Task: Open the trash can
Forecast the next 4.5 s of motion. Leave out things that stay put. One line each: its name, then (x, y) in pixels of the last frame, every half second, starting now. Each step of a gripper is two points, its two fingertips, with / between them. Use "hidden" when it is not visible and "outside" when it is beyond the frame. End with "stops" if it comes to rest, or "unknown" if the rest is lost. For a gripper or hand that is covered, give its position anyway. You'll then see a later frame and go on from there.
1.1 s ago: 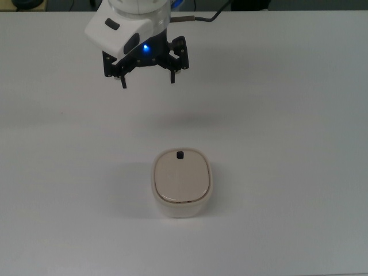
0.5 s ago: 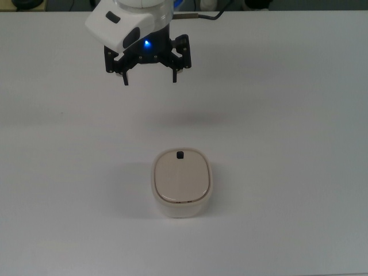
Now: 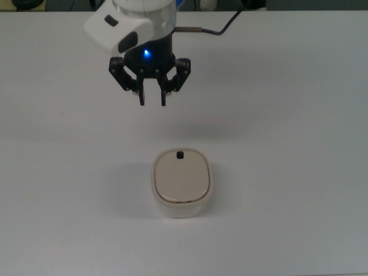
gripper: (143, 102)/(164, 103) (176, 135)/(177, 135) (176, 146)/(177, 146) (176, 154)/(176, 154) (178, 156)/(179, 156) (178, 156)/(179, 156) (155, 108)/(173, 110) (127, 66)/(170, 70) (118, 55)/(163, 59) (118, 56)/(163, 60)

